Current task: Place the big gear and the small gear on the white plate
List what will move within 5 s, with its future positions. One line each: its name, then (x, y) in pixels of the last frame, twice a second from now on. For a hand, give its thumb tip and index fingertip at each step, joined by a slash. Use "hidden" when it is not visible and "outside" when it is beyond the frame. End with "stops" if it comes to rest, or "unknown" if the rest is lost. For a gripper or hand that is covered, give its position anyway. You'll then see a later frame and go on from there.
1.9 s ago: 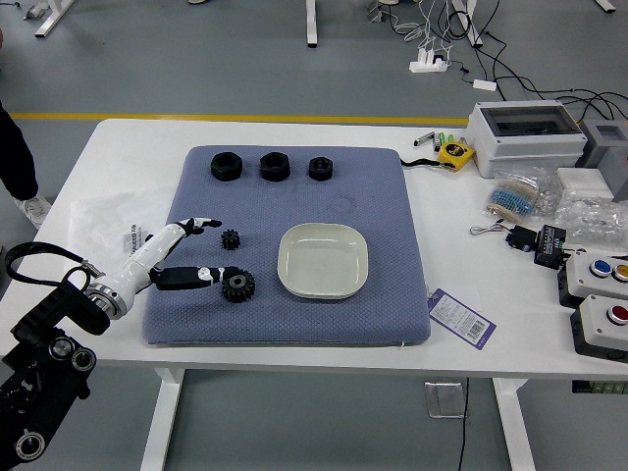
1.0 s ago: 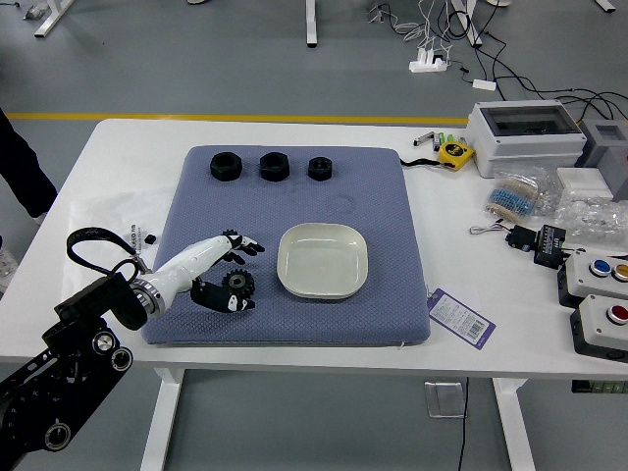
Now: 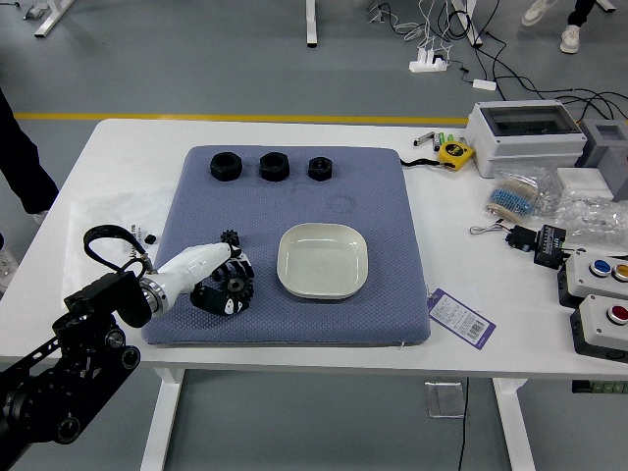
big black gear: (237, 286) (235, 286) (258, 263) (311, 256) (328, 261) (342, 255) (347, 250) stops
white and black robot hand: (246, 305)/(251, 275) (246, 304)/(251, 275) (271, 282)/(276, 252) (322, 274)/(328, 242) (335, 265)/(342, 232) (348, 260)/(349, 218) (318, 248)/(313, 201) (261, 247)/(262, 211) (236, 251)/(244, 226) (235, 251)/(244, 229) (237, 250)/(244, 233)

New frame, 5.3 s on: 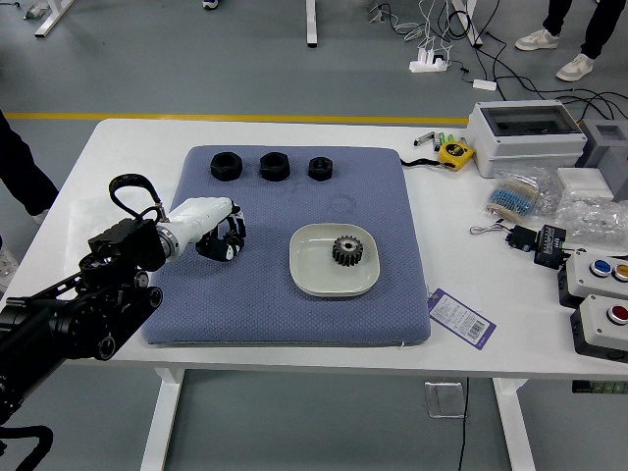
small black gear: (233, 240) (291, 220) (324, 240) (331, 267) stops
white and black robot hand: (239, 249)/(244, 235) (295, 233)/(303, 215) (326, 251)/(334, 225) (327, 264)/(329, 209) (294, 208)/(282, 165) (224, 177)/(218, 152) (148, 174)/(160, 156) (128, 183)/(146, 163) (141, 194)/(161, 174) (151, 201)/(171, 182) (159, 207)/(180, 188)

